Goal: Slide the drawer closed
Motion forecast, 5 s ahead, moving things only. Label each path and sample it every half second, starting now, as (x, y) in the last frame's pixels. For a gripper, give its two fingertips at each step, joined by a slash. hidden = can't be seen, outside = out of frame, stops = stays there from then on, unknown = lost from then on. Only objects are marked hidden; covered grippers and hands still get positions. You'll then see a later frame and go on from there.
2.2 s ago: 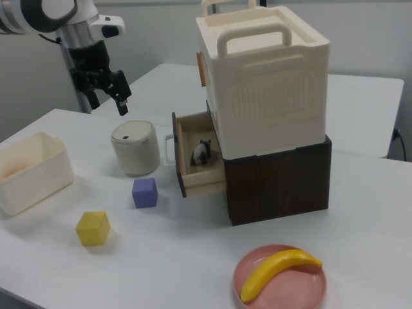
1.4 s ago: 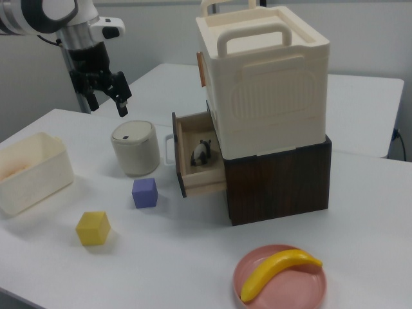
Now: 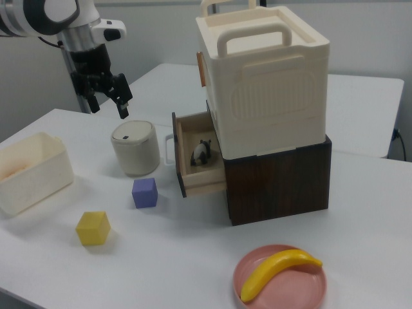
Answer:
gripper: (124, 117)/(98, 112) (125, 117)/(98, 112) (128, 117)/(101, 114) (134, 134)/(107, 132) (145, 141)/(116, 142) (138, 140)/(109, 146) (141, 137)/(110, 146) (142, 140)/(112, 149) (129, 148)/(126, 149) (123, 150)/(123, 150) (138, 151)/(138, 151)

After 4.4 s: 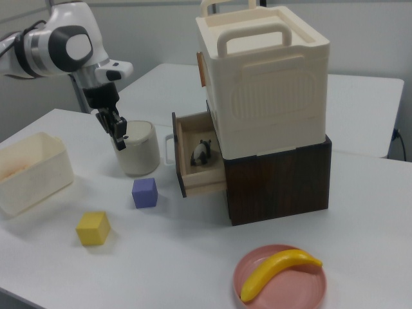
wooden drawer with white handle: (198, 154) (198, 154) (198, 154) (198, 154) (201, 154) (206, 153) (217, 151) (226, 149) (230, 148) (234, 147) (236, 147)
gripper: (122, 149)/(122, 149) (134, 152)/(134, 152) (150, 153)/(150, 152) (154, 157)/(154, 157) (162, 161)/(162, 161) (170, 163)/(170, 163) (181, 160)/(181, 159) (193, 162)/(193, 162) (206, 165)/(206, 165) (207, 166)/(207, 166) (196, 162)/(196, 162)

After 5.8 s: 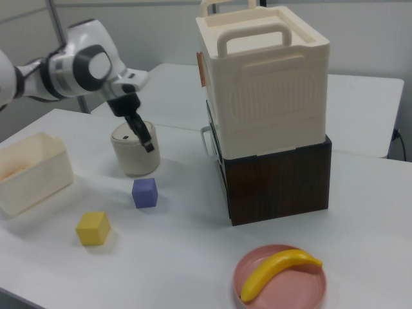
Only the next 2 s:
gripper: (151, 150)/(146, 145) (119, 145)/(98, 145) (109, 127)/(80, 130) (116, 111)/(87, 113) (117, 111)/(89, 114)

